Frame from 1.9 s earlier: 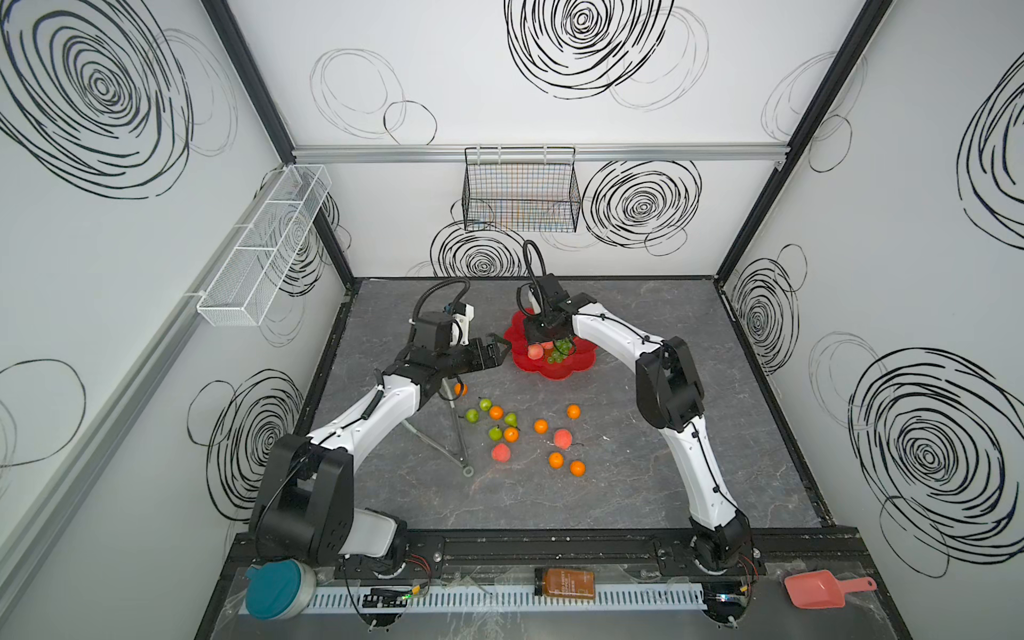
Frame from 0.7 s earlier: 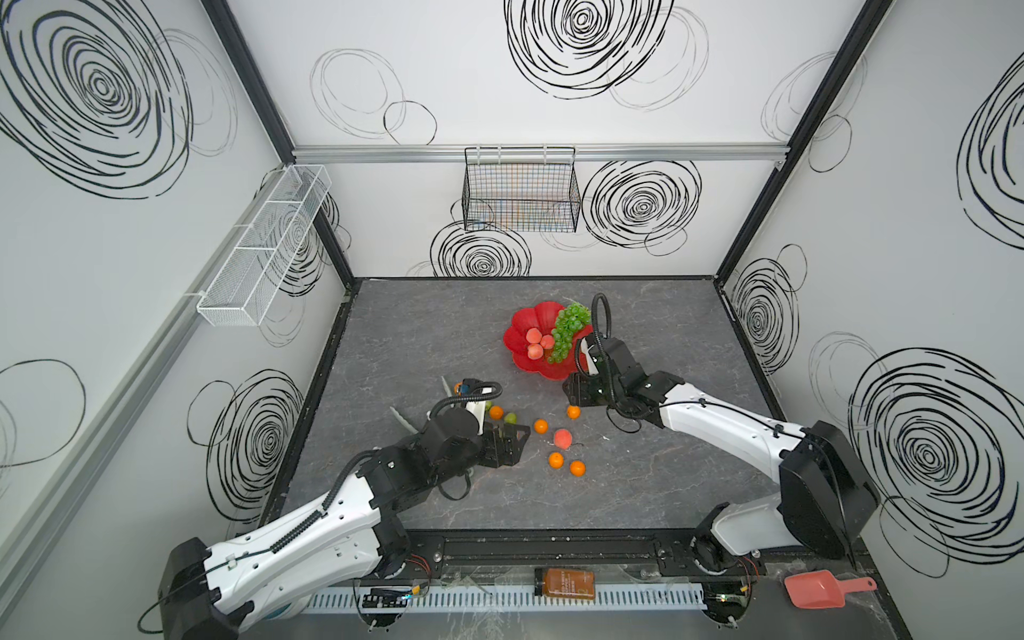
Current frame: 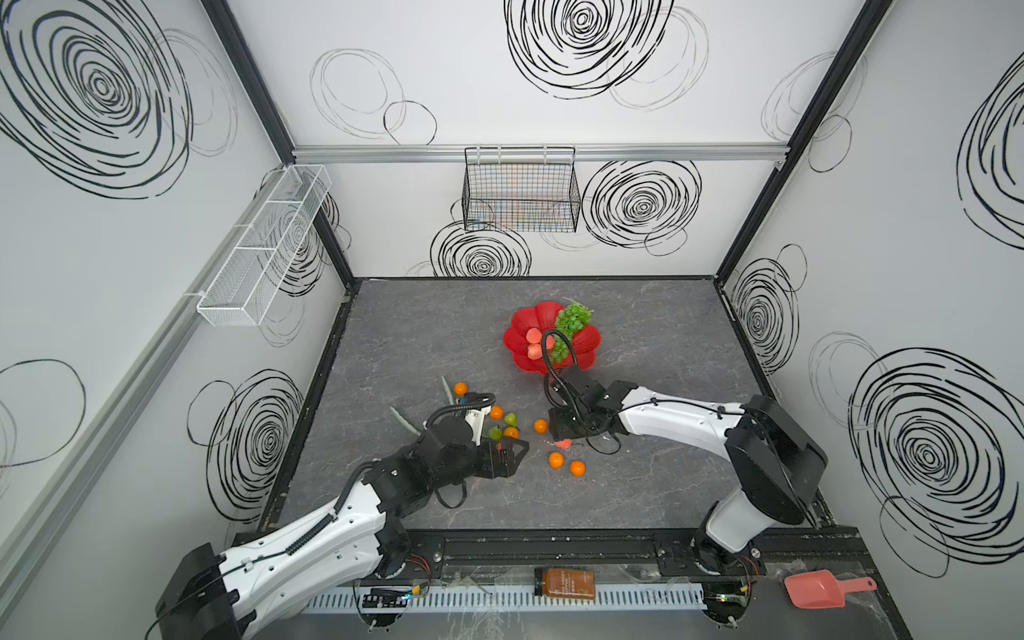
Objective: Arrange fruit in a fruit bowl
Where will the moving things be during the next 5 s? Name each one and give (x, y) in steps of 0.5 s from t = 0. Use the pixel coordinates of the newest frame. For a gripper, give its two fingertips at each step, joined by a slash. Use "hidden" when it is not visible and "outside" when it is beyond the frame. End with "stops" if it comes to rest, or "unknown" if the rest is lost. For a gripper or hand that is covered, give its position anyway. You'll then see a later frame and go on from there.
pink peach: (563, 438) hidden hidden hidden hidden hidden hidden hidden hidden hidden (546, 330)
left gripper: (530, 443)/(514, 474) (528, 443)/(512, 474) (527, 443)/(511, 474) (526, 443)/(510, 474) (533, 426)/(517, 456) (530, 376)/(517, 402) (523, 344)/(513, 366) (521, 330)/(511, 351) (520, 323)/(510, 344) stops
right gripper: (555, 427)/(560, 442) (555, 431)/(560, 447) (555, 432)/(560, 448) (556, 428)/(561, 444) (562, 419)/(566, 434) (573, 366)/(576, 381) (551, 332)/(555, 345) (544, 323)/(548, 335) stops

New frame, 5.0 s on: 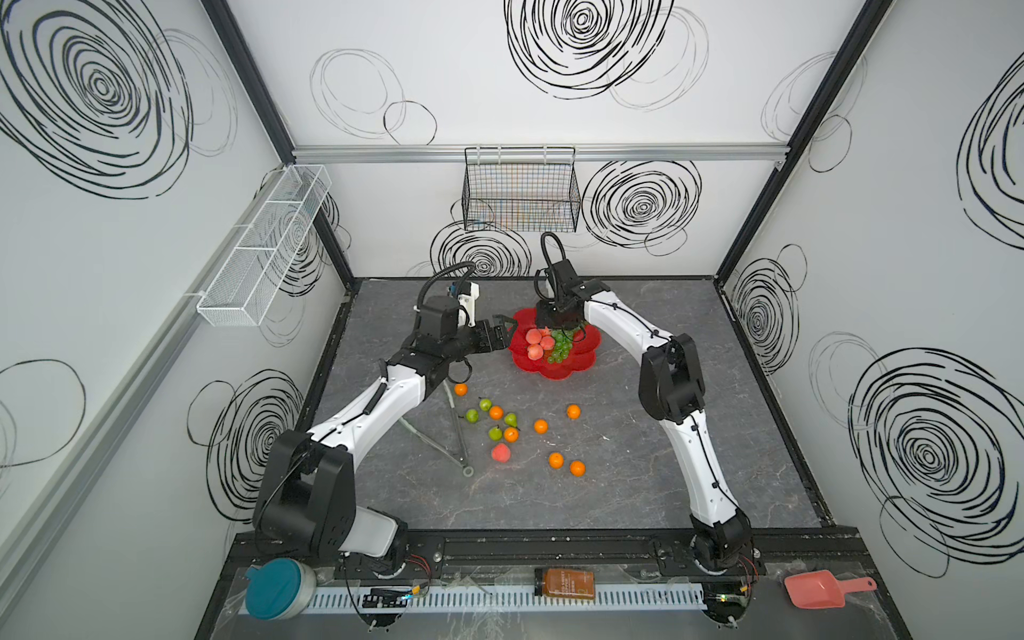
left gripper: (517, 323)/(507, 347) (514, 334)/(504, 363) (491, 392)/(483, 426) (484, 425)/(474, 460) (473, 426)/(465, 459) (464, 423)/(456, 453) (466, 424)/(457, 454) (468, 424)/(459, 454) (470, 425)/(461, 454) (473, 424)/(463, 453) (478, 416)/(467, 446)
right gripper: (541, 317)/(546, 330) (546, 309)/(550, 323) (544, 363)/(547, 381) (528, 411)/(533, 429) (506, 438)/(510, 457) (494, 448)/(497, 466) (490, 449)/(494, 466) (489, 450)/(494, 466) (491, 451)/(496, 467) (494, 452)/(499, 468) (506, 448)/(510, 464)

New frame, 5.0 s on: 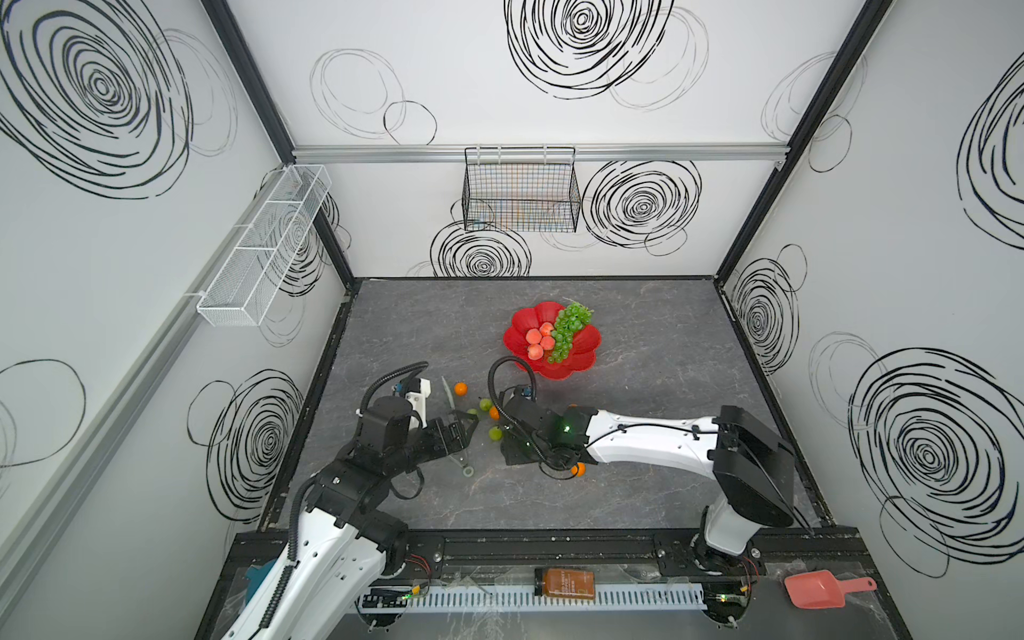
left gripper: (478, 416)/(467, 446) (507, 407)/(495, 436) (516, 384)/(504, 410) (513, 353)/(504, 377) (513, 336)/(503, 360) (517, 336)/(504, 358) (517, 336)/(503, 358) (514, 334)/(502, 357) (519, 342)/(507, 370) (527, 371)/(514, 402) (540, 430)/(523, 463)
right gripper: (506, 448)/(510, 464) (541, 406)/(546, 422) (563, 372)/(568, 388) (562, 345)/(567, 359) (550, 321)/(554, 334) (539, 318)/(544, 331) (539, 314)/(544, 327) (538, 313)/(543, 327) (545, 321)/(550, 336) (553, 348)/(558, 363) (565, 402)/(569, 418)

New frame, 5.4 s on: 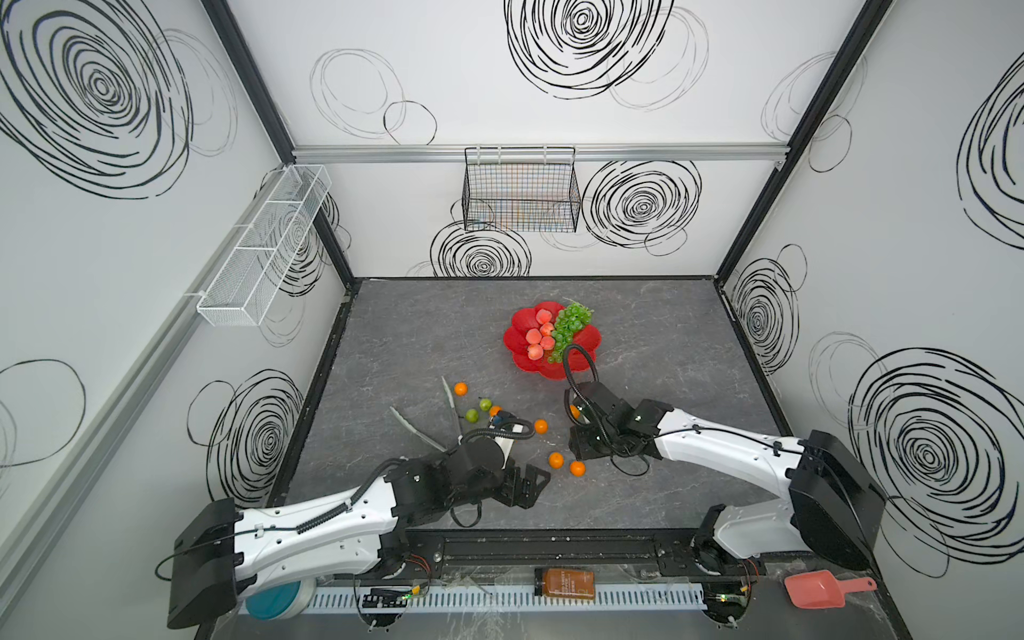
small orange: (578, 467) (578, 467) hidden hidden hidden hidden hidden hidden hidden (576, 350) (571, 357)
left gripper: (550, 474)/(530, 507) (547, 472)/(528, 506) (547, 472)/(528, 506) (545, 465)/(526, 498) (540, 451)/(523, 485) (542, 425)/(527, 456) (550, 389)/(536, 417) (555, 365)/(544, 387) (549, 356)/(538, 379) (550, 362)/(534, 387) (546, 378)/(528, 408)
right gripper: (573, 442)/(578, 459) (570, 454)/(576, 472) (570, 460)/(577, 476) (573, 454)/(580, 470) (578, 438)/(585, 454) (585, 408)/(591, 424) (591, 369)/(596, 384) (585, 345)/(590, 358) (575, 339)/(580, 352) stops

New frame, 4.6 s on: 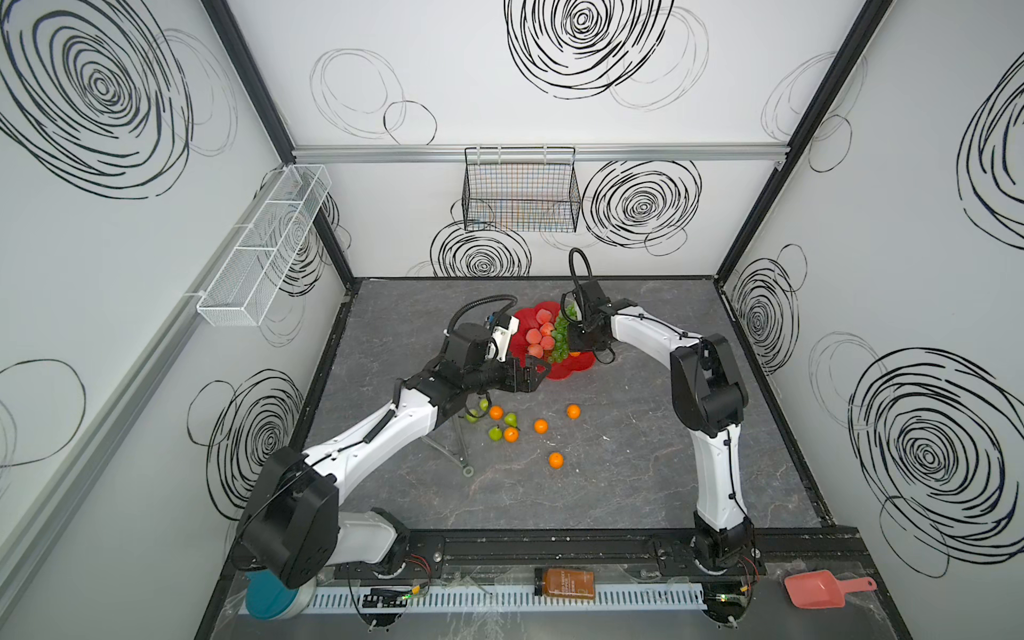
left gripper: (550, 365)/(533, 390) (544, 382)/(526, 414) (530, 422)/(510, 461) (533, 454)/(517, 490) (529, 440)/(511, 472) (528, 438)/(510, 470) (528, 438)/(510, 470) (527, 440)/(508, 472) (526, 439)/(508, 471) (529, 418)/(512, 448) (534, 398)/(518, 425)
right gripper: (571, 336)/(578, 350) (574, 330)/(579, 344) (571, 370)/(576, 386) (573, 406)/(578, 422) (567, 406)/(574, 422) (566, 407)/(573, 422) (566, 408)/(573, 422) (569, 409)/(575, 424) (577, 402)/(582, 416) (588, 384)/(593, 399) (587, 366)/(592, 380)

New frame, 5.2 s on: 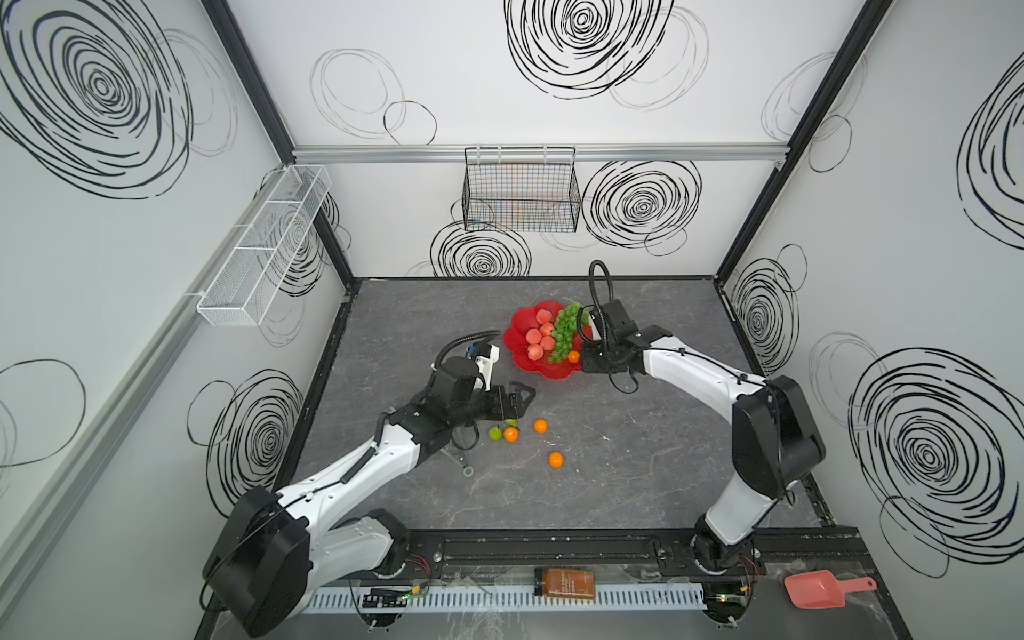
left gripper: (536, 390)/(520, 418) (542, 378)/(528, 402) (544, 376)/(530, 400) (546, 376)/(530, 400) (539, 378)/(523, 403) (522, 406)/(506, 440) (517, 443)/(500, 478) (520, 460)/(502, 496) stops
right gripper: (584, 358)/(589, 373) (578, 339)/(582, 352) (574, 338)/(579, 350) (573, 336)/(579, 350) (576, 331)/(581, 346) (571, 362)/(576, 378) (562, 408)/(568, 426) (554, 441)/(562, 460) (551, 451)/(559, 468) stops

